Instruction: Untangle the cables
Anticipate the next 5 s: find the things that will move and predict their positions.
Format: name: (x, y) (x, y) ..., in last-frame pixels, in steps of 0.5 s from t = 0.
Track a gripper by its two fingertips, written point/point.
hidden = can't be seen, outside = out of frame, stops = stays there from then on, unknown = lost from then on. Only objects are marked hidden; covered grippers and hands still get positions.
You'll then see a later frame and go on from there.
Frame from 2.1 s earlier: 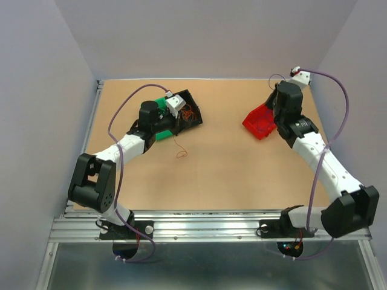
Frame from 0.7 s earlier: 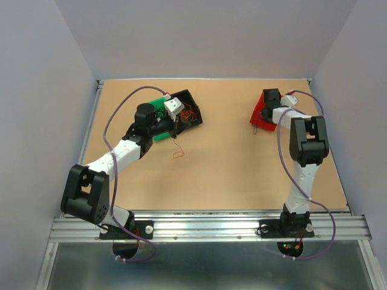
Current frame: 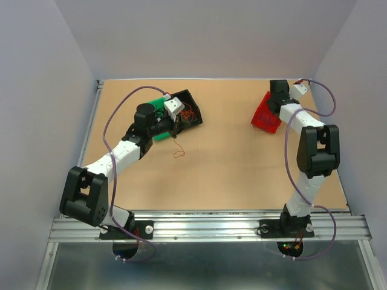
thin purple cable: (266, 119) (270, 117) (269, 114) (268, 111) (268, 109) (268, 107) (268, 107) (270, 112) (271, 117) stops
robot's right gripper: (276, 104)/(282, 111) (277, 103)/(291, 116) (269, 119)/(285, 131) (260, 132)/(275, 141) (260, 135)/(265, 137) (262, 119)/(262, 119) (270, 112)/(270, 112) (281, 117)/(281, 117) (287, 124)/(287, 124) (275, 116)/(275, 116) (277, 113)/(277, 113)

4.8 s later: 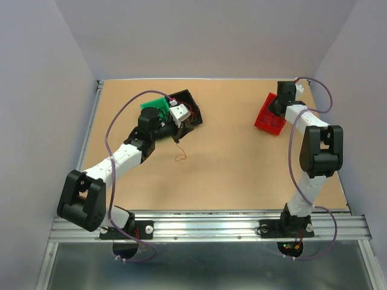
orange cable: (181, 153) (181, 153) (182, 137) (183, 117) (183, 108) (183, 111) (185, 112) (185, 113) (185, 110) stops
robot's left gripper: (193, 127)/(193, 127) (194, 128)/(194, 128) (195, 116)/(195, 116) (198, 84)/(198, 84) (196, 89)/(196, 89) (188, 96)/(188, 96) (189, 115)/(189, 115) (189, 116)/(193, 121) (180, 105)/(189, 114) (172, 116)/(183, 128) (133, 124)/(154, 133)
robot's right gripper: (274, 110)/(274, 110) (275, 113)/(275, 113) (270, 107)/(276, 110) (267, 98)/(284, 107) (266, 95)/(285, 104) (257, 107)/(276, 114) (256, 106)/(275, 113) (254, 110)/(273, 116) (253, 111)/(272, 117) (253, 131)/(272, 134) (259, 149)/(275, 149)

